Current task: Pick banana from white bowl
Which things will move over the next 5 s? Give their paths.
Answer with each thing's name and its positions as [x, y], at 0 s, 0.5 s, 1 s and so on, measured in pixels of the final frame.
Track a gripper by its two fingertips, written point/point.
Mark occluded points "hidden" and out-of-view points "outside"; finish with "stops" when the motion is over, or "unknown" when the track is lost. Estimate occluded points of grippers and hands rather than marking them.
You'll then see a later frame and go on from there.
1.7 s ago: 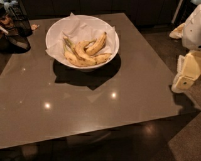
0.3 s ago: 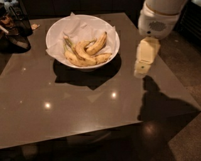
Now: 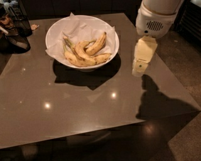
robot gripper: [137, 75]/[139, 29] [124, 66]/[128, 24] [112, 58]/[117, 19] [102, 53]/[109, 15] [94, 52]/[102, 15] [86, 51]/[95, 16] [84, 52]/[94, 19] [84, 54]/[94, 21] [82, 56]/[93, 24] [81, 58]/[92, 26] [80, 58]/[90, 28]

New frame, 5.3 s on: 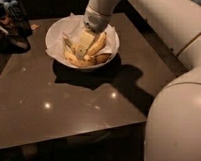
curved yellow banana: [83, 52] [83, 52] [83, 52] [83, 52] [83, 52] [83, 52] [83, 52] [84, 52] [84, 52] [85, 47] [87, 45]
robot gripper: [79, 58]/[89, 29] [79, 58]/[88, 31] [78, 58]/[87, 32] [77, 59]/[86, 33] [76, 59]/[86, 34] [76, 59]/[88, 36] [76, 59]/[88, 38] [77, 59]/[87, 44] [78, 58]/[85, 49] [82, 56]/[87, 48] [85, 55]/[89, 46]

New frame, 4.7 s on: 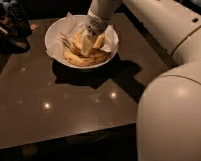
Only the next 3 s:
curved yellow banana: [86, 45] [87, 44] [89, 44] [86, 47] [84, 50] [83, 53] [82, 62]
robot gripper: [84, 55]/[88, 47] [86, 55]/[89, 46] [88, 54]/[91, 45] [87, 58]/[89, 48] [85, 61]/[87, 50] [84, 66]/[86, 53] [84, 78]/[87, 63]

